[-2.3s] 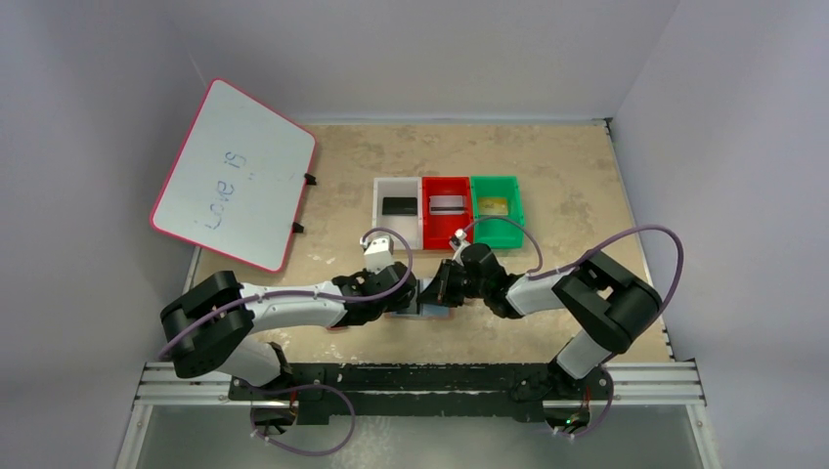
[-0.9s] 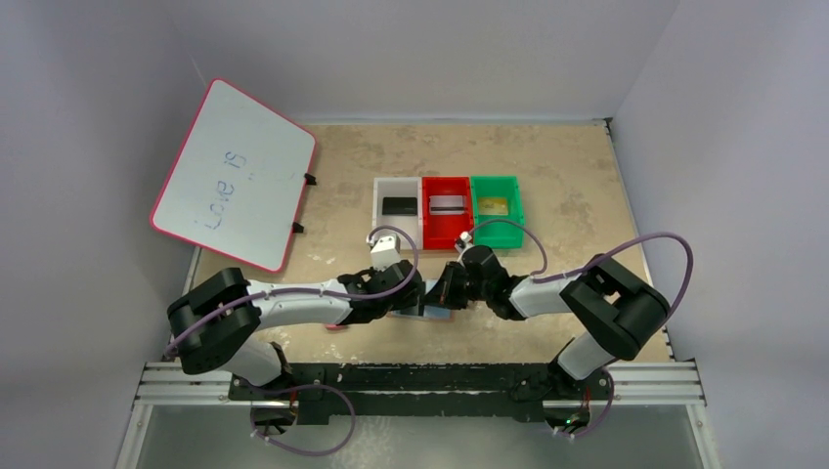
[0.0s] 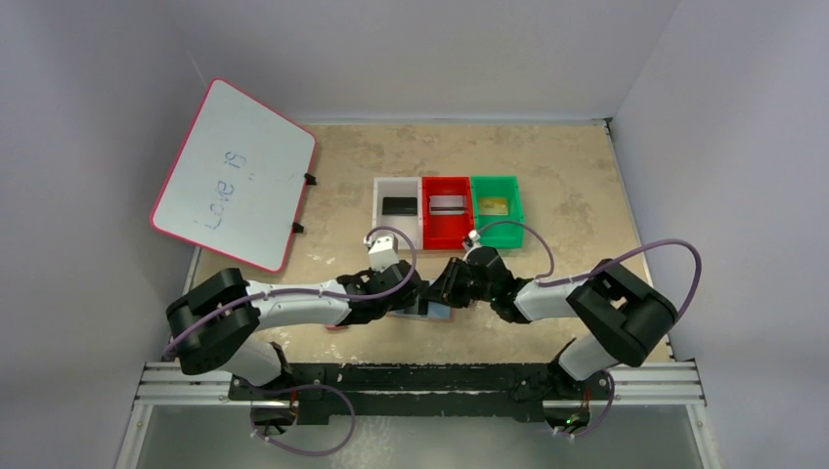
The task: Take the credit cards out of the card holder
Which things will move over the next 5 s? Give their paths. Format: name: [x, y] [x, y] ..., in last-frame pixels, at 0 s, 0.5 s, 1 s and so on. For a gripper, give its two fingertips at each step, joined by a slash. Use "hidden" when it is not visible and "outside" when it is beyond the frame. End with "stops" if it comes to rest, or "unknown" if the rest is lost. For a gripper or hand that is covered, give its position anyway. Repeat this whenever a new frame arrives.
black credit card: [417, 298] [418, 299] [419, 301] [420, 301] [418, 301] [423, 299] [431, 287] [436, 274] [430, 264] hidden hidden
robot's left gripper: [401, 294]/[412, 292] [400, 294]/[411, 292] [399, 295]/[410, 293] [399, 295]/[410, 293] [399, 295]/[409, 293] [399, 295]/[409, 294] [394, 292]/[411, 289] [342, 249]/[378, 240] [275, 254]/[314, 239] [257, 257]/[296, 239] [249, 257]/[288, 236]
robot's right gripper: [423, 294]/[427, 296] [422, 295]/[422, 295] [428, 297]/[428, 297] [425, 296]/[426, 297] [422, 296]/[422, 296] [430, 295]/[430, 295] [443, 282]/[443, 282] [442, 273]/[442, 273] [428, 251]/[428, 251] [411, 212]/[411, 212] [404, 203]/[404, 203]

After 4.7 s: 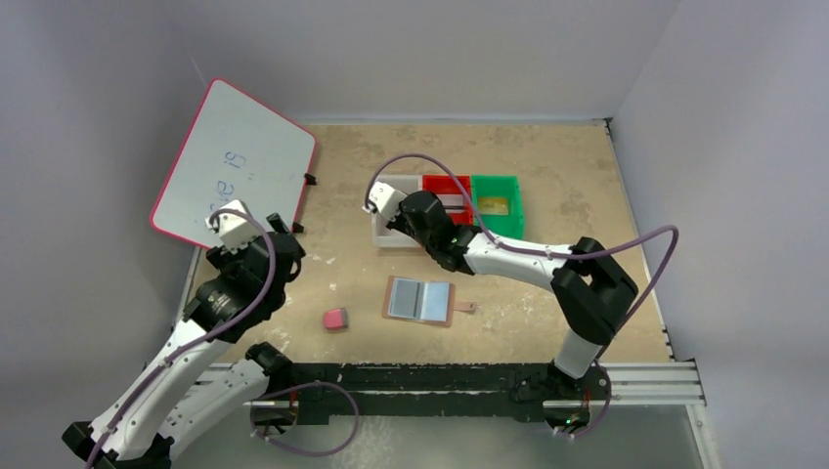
robot's right gripper: [408, 206]/[408, 206] [404, 199]/[404, 199] [398, 193]/[398, 193] [400, 192]/[400, 192] [405, 184]/[405, 184] [404, 184]/[404, 184] [405, 187]/[405, 187] [404, 195]/[406, 187] [408, 198]/[412, 182] [406, 198]/[411, 181] [397, 190]/[409, 174]

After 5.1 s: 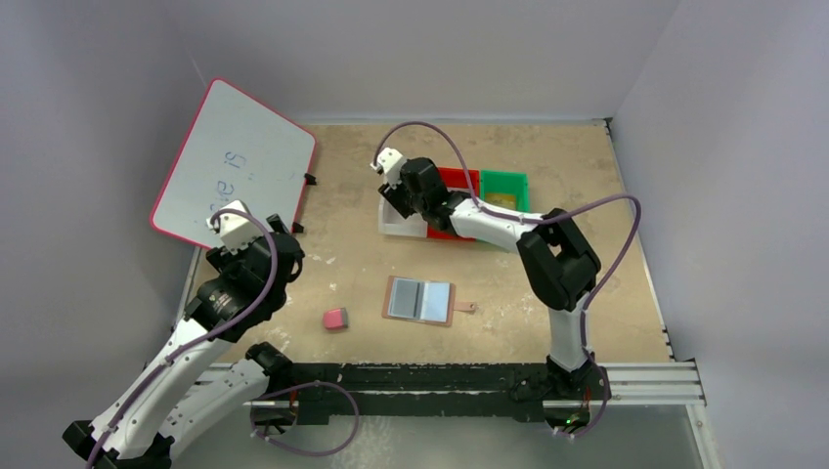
robot's left gripper: [246, 258]/[284, 237] [246, 258]/[284, 237] [246, 258]/[284, 237] [246, 258]/[284, 237] [246, 258]/[284, 237] [246, 258]/[284, 237] [246, 258]/[284, 237] [247, 258]/[285, 237] [247, 258]/[285, 237] [248, 258]/[286, 238] [295, 255]/[328, 241]
robot's right gripper: [398, 199]/[411, 185] [382, 221]/[400, 203] [386, 240]/[403, 223] [386, 243]/[401, 227] [383, 247]/[397, 230] [397, 245]/[422, 237] [397, 292]/[421, 291] [395, 296]/[416, 295] [400, 295]/[413, 295] [404, 295]/[410, 295] [418, 298]/[425, 299]

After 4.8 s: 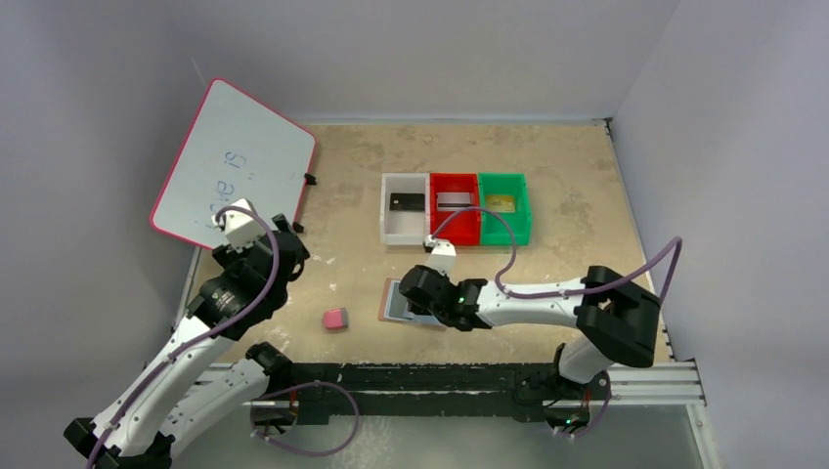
robot's left gripper: [254, 258]/[292, 238] [329, 254]/[359, 245] [362, 269]/[391, 267] [366, 275]/[391, 270] [327, 268]/[352, 256] [321, 270]/[346, 256] [320, 271]/[345, 258] [324, 271]/[349, 259] [348, 272]/[373, 262] [391, 283]/[414, 277] [410, 293]/[430, 289]
robot's right gripper: [409, 297]/[414, 297] [430, 301]/[439, 304] [447, 295]/[457, 300] [425, 291]/[440, 294] [397, 293]/[420, 293] [390, 298]/[415, 297] [394, 298]/[412, 298] [396, 301]/[412, 302] [406, 300]/[420, 301] [419, 301]/[436, 306] [436, 304]/[452, 310]

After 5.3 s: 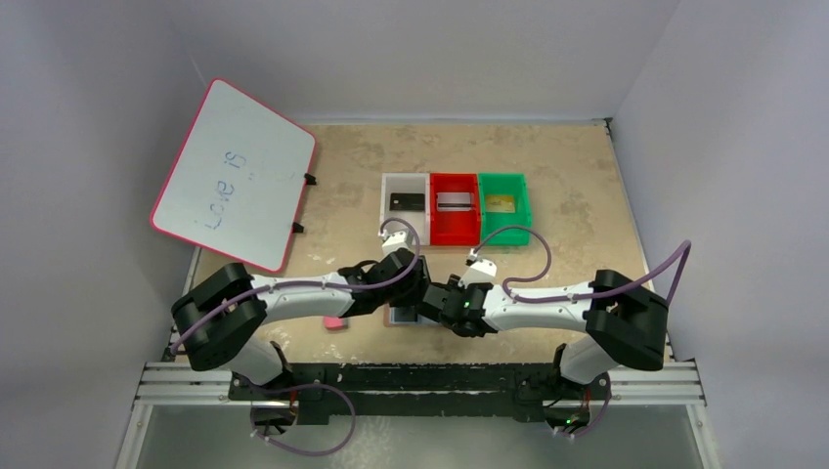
robot's left gripper: [416, 296]/[436, 293] [411, 288]/[430, 286] [377, 280]/[396, 274] [389, 295]/[406, 291] [392, 300]/[403, 299] stops
robot's right gripper: [446, 307]/[460, 312] [432, 288]/[443, 291] [417, 291]/[427, 293] [413, 300]/[421, 301] [412, 304]/[418, 306] [413, 302]/[419, 304] [417, 303]/[418, 304] [422, 301]/[422, 301] [427, 301]/[427, 301] [422, 300]/[424, 301] [430, 299]/[430, 299]

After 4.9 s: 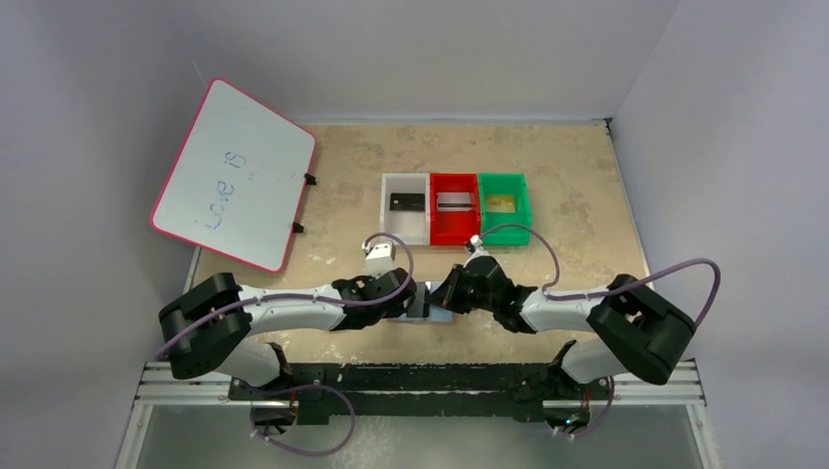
black credit card: [418, 301] [421, 301] [422, 301] [427, 299] [427, 299] [433, 295] [445, 284] [448, 266] [435, 224] hidden hidden
robot's left gripper: [398, 302]/[400, 302] [393, 300]/[400, 299] [411, 297]/[417, 297] [409, 299]/[414, 299] [411, 300]/[415, 300] [409, 300]/[413, 300] [398, 293]/[409, 291] [339, 256]/[361, 250] [260, 243]/[298, 228] [251, 252]/[289, 234] [239, 253]/[277, 233]
robot's right gripper: [427, 299]/[427, 299] [431, 300]/[431, 300] [431, 300]/[431, 300] [435, 297]/[435, 297] [428, 295]/[430, 295] [438, 291]/[438, 291] [450, 275]/[450, 275] [454, 273]/[454, 273] [437, 215]/[437, 215] [415, 193]/[415, 193] [409, 197]/[409, 197]

